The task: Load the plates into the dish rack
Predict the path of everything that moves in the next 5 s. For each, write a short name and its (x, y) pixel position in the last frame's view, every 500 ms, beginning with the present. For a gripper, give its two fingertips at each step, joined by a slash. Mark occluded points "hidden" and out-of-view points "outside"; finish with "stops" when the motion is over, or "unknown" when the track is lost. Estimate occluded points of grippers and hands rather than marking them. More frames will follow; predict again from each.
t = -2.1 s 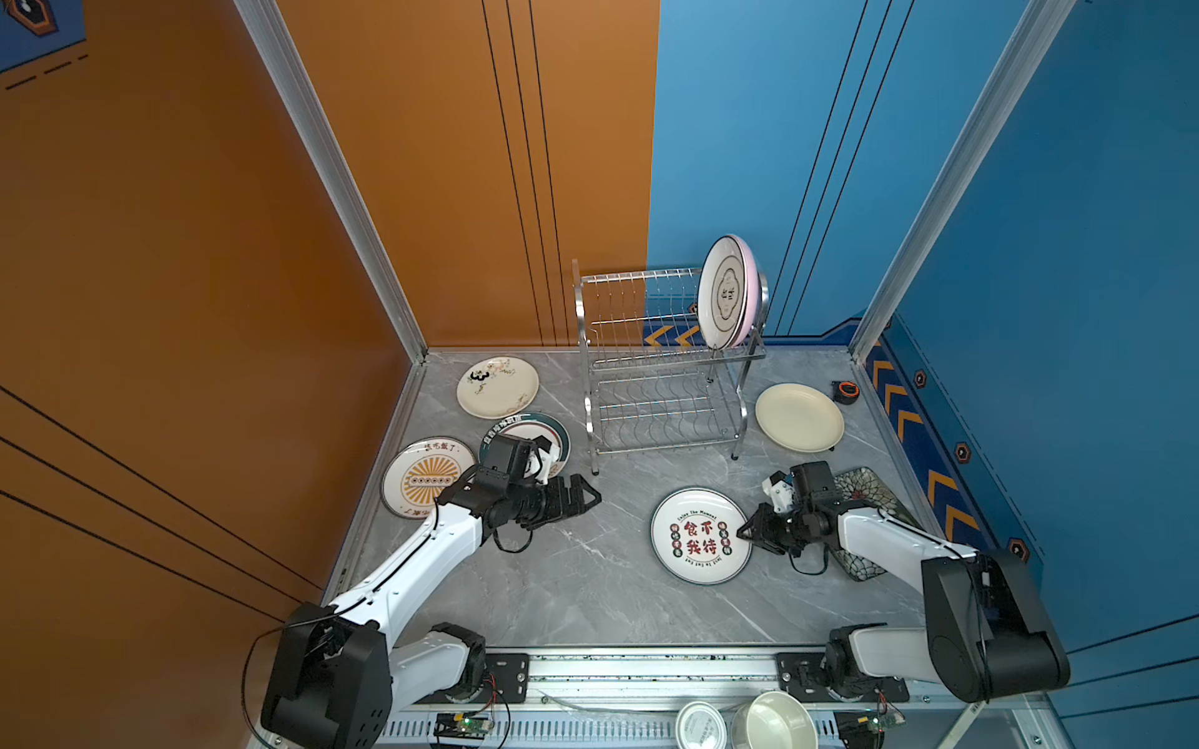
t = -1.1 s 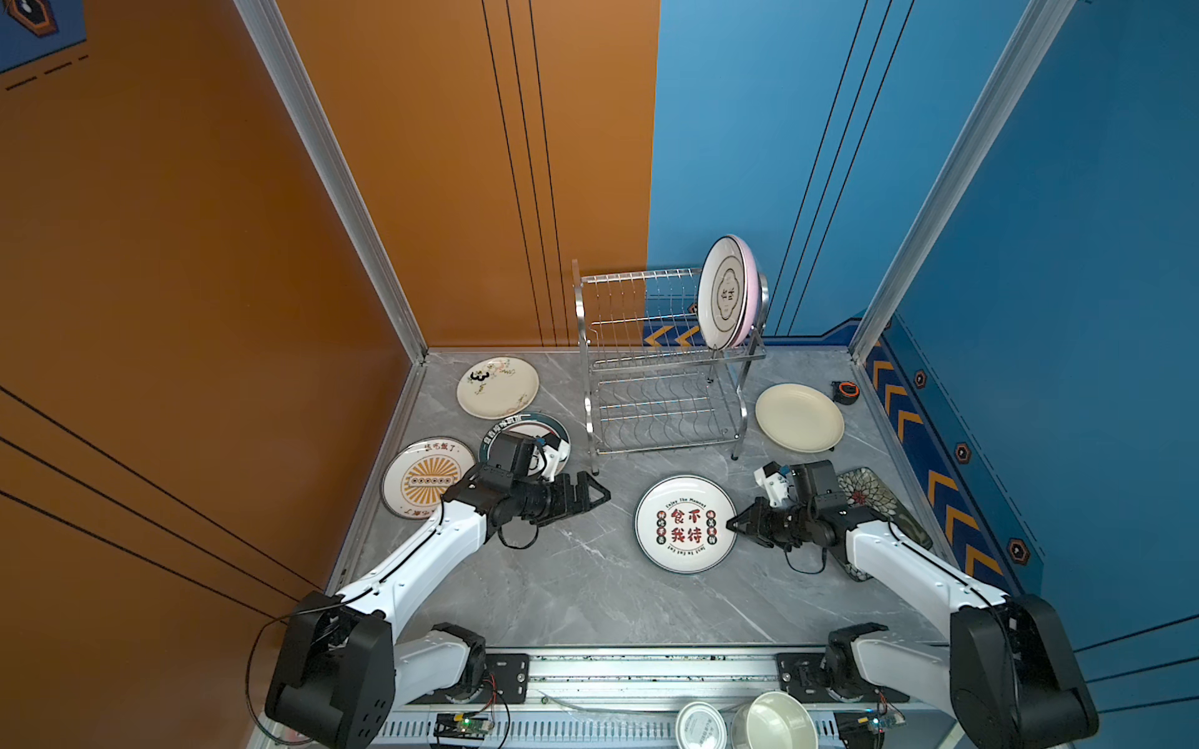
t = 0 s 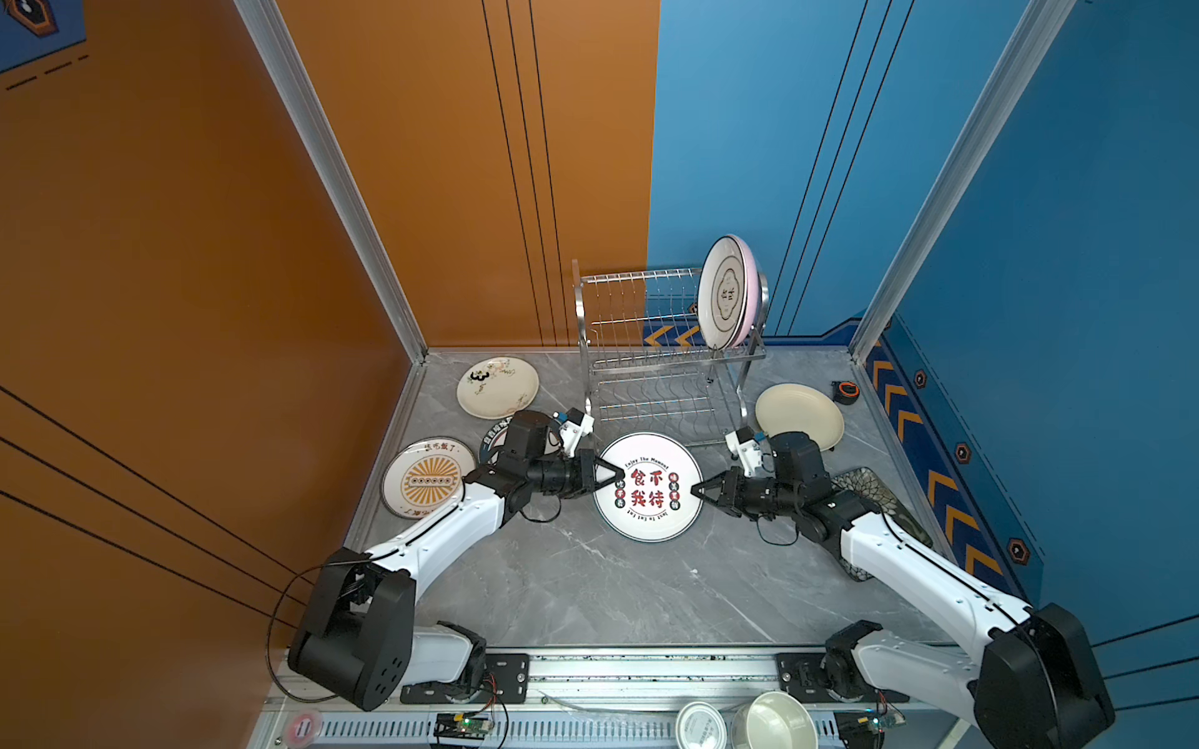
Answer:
white plate with red characters: (648, 487) (652, 477) (646, 477) (683, 428) (714, 354) (708, 296) (702, 283) (701, 286) (701, 291) stops
robot's left gripper: (621, 476)/(623, 475) (625, 468)/(627, 467) (614, 467)/(627, 458) (579, 466)/(605, 453) (572, 474)/(602, 462) (568, 477)/(599, 465) (565, 482)/(597, 470) stops
robot's right gripper: (691, 491)/(693, 492) (671, 475)/(678, 479) (669, 473)/(670, 474) (709, 425)/(712, 425) (746, 346)/(749, 347) (735, 286)/(739, 286) (720, 273)/(724, 273) (720, 278)/(724, 277) (717, 284)/(722, 284) (709, 287)/(726, 286) (711, 278)/(744, 277)

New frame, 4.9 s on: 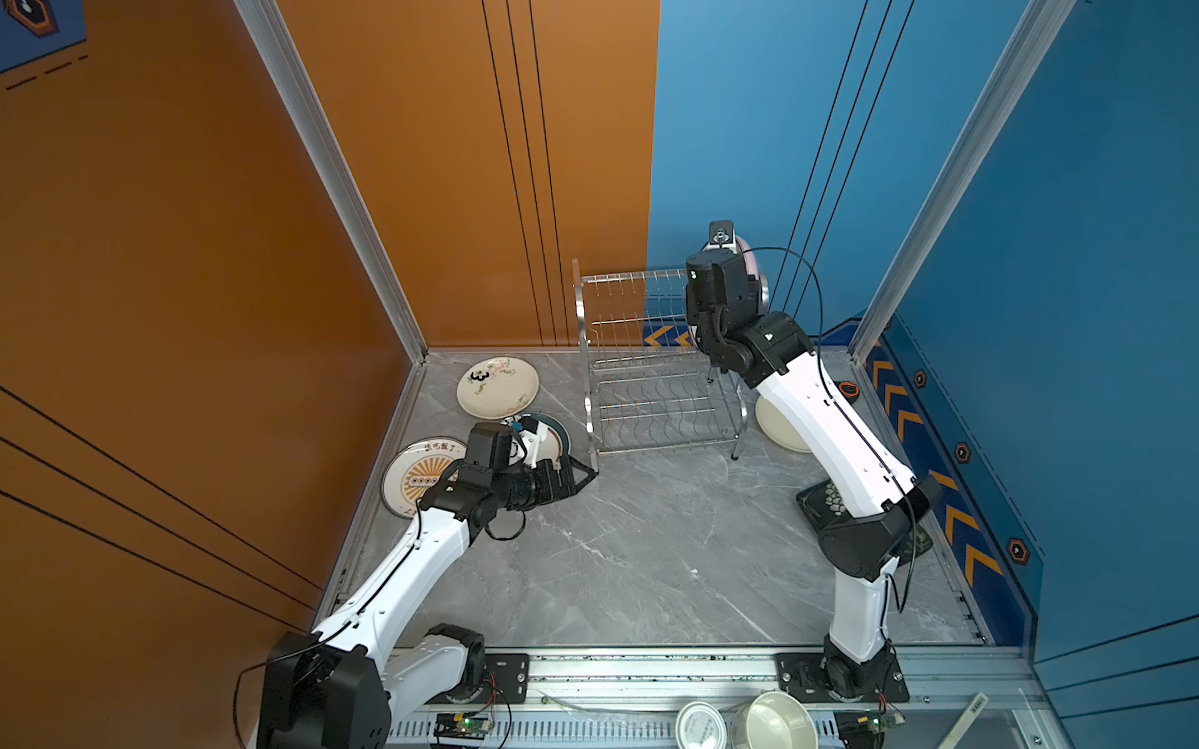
black square floral plate: (864, 522) (864, 522) (864, 522) (864, 522) (864, 522) (864, 522) (864, 522) (864, 522) (835, 539) (816, 554) (808, 555)
robot's right gripper: (710, 281)/(740, 279) (720, 288)/(758, 287) (757, 354)/(805, 357) (836, 421)/(883, 442) (874, 462)/(912, 493) (897, 483)/(917, 503) (902, 485)/(916, 498) (896, 492)/(909, 504) (862, 494)/(875, 507) (848, 502)/(869, 527) (857, 523)/(888, 569)

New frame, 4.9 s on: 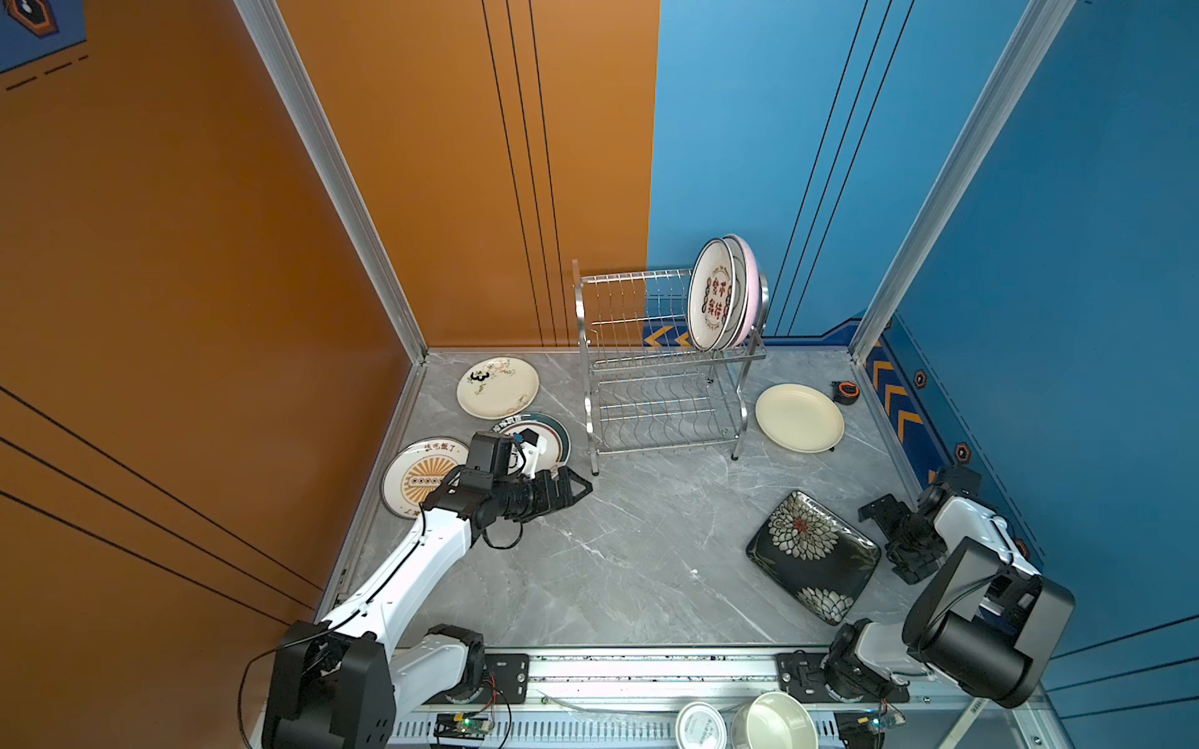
black square floral plate: (813, 556) (786, 552) (758, 547) (729, 547) (704, 552) (699, 552) (678, 551) stops
robot's left gripper: (558, 501)/(591, 488) (558, 502)/(591, 490) (558, 502)/(590, 490) (557, 507)/(590, 495) (566, 511)/(599, 501) (598, 533)/(635, 529) (609, 544)/(639, 543) (616, 548)/(641, 547) (625, 543)/(649, 541) (631, 534)/(651, 531) (634, 535)/(654, 532)
robot's right gripper: (862, 522)/(893, 567) (831, 517)/(861, 562) (779, 494)/(812, 529) (729, 499)/(765, 528) (710, 511)/(749, 533) (710, 535)/(747, 552) (685, 539)/(718, 554) (692, 542)/(721, 554) (684, 539)/(709, 550) (677, 536)/(698, 547) (684, 538)/(699, 546)

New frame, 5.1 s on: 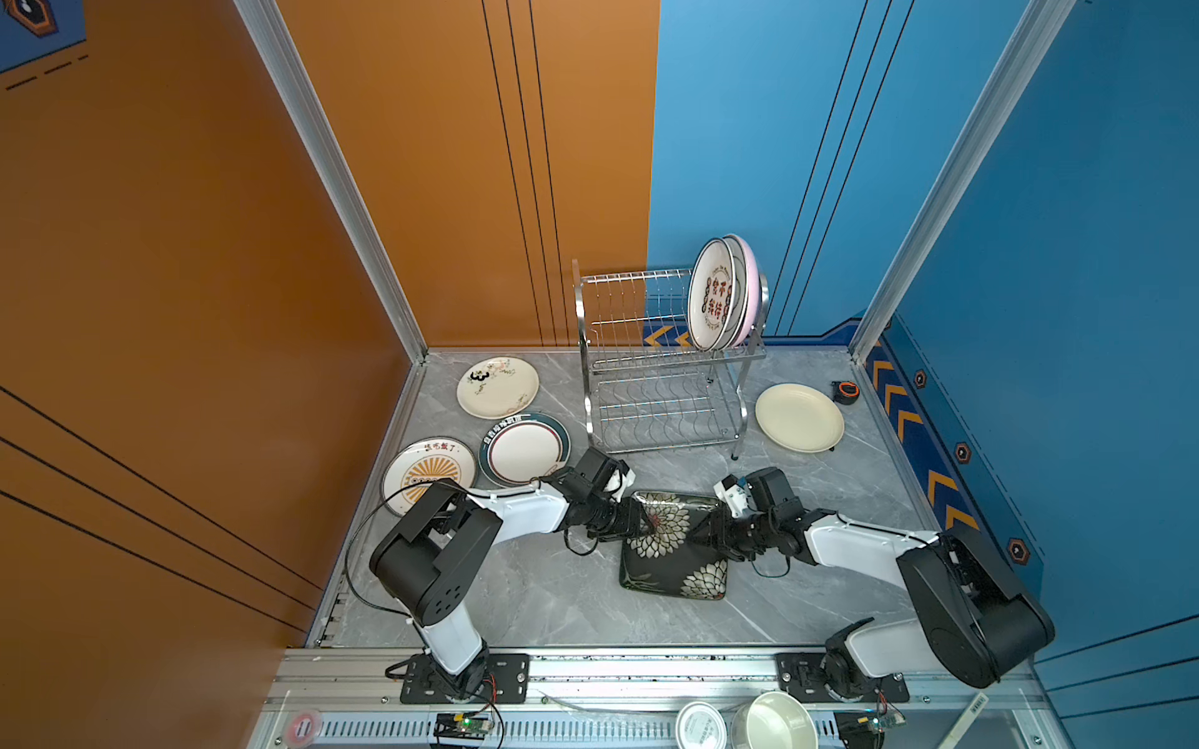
black square floral plate: (674, 545) (679, 543) (684, 541) (705, 469) (726, 396) (710, 312) (685, 272) (688, 263) (686, 268) (681, 282) (684, 286)
robot's left gripper: (635, 535)/(655, 532) (632, 534)/(658, 531) (610, 519)/(644, 511) (588, 505)/(623, 492) (585, 505)/(619, 493) (584, 505)/(617, 493) (582, 504)/(616, 492) stops
robot's right gripper: (687, 539)/(700, 546) (693, 535)/(697, 537) (706, 535)/(709, 536) (737, 481)/(741, 482) (760, 398)/(765, 398) (733, 304)/(739, 304) (701, 268)/(708, 268) (710, 260)/(716, 260) (707, 262)/(713, 263) (703, 275)/(708, 275) (709, 285)/(715, 285)

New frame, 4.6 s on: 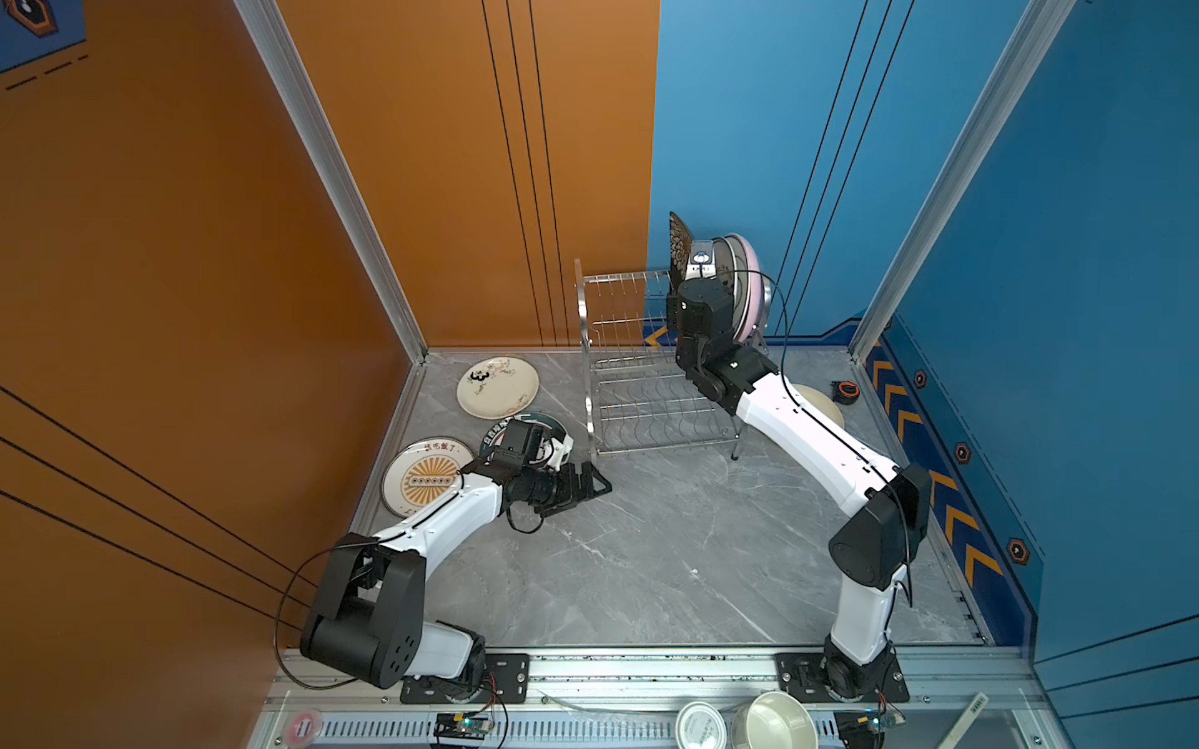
white plate with green rim: (525, 449) (525, 449) (525, 449) (525, 449) (525, 449) (525, 449) (525, 449) (525, 449) (525, 449) (523, 453) (524, 475)
robot's left gripper: (577, 502)/(610, 488) (576, 502)/(608, 489) (575, 502)/(608, 489) (569, 497)/(602, 484) (519, 472)/(554, 457) (501, 419)/(526, 410) (524, 403)/(545, 400) (543, 395)/(563, 396) (540, 405)/(559, 408) (538, 411)/(557, 414) (529, 432)/(553, 435)
robot's right gripper: (701, 279)/(707, 279) (708, 285)/(716, 285) (713, 272)/(733, 274) (713, 283)/(748, 287) (716, 375)/(751, 379) (731, 412)/(766, 418) (745, 420)/(780, 428) (751, 420)/(786, 428) stops

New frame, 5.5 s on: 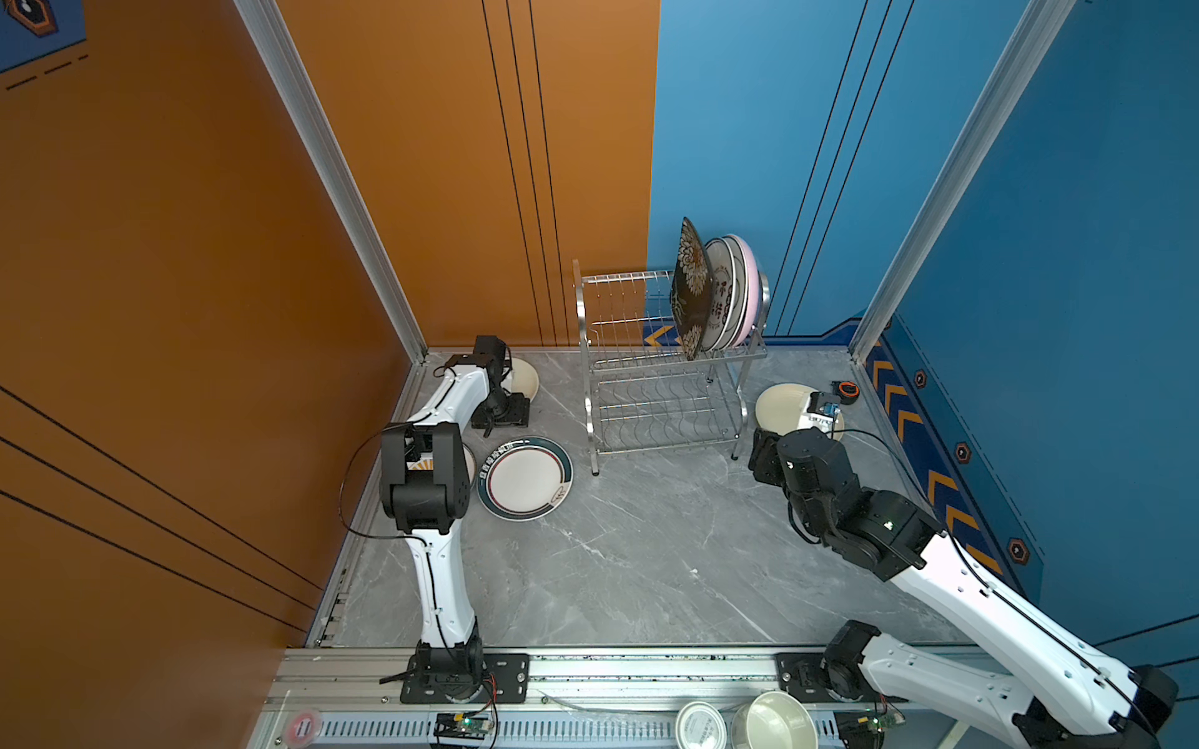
white plate with green rim: (525, 477) (525, 477) (541, 485) (564, 511) (570, 517) (570, 518) (576, 540) (581, 558) stops
robot's left gripper: (496, 425)/(527, 424) (505, 437)/(529, 436) (508, 458)/(532, 455) (529, 478)/(554, 477) (535, 465)/(559, 464) (539, 469)/(559, 468) (543, 502)/(566, 500) (519, 534)/(552, 520) (529, 561)/(555, 548) (533, 574)/(552, 563) (547, 568)/(553, 564)
robot's right gripper: (757, 432)/(791, 440) (759, 432)/(793, 441) (764, 434)/(798, 443) (764, 441)/(798, 449) (776, 447)/(810, 456) (787, 454)/(821, 463) (785, 458)/(819, 467) (762, 470)/(796, 477) (744, 480)/(777, 484) stops

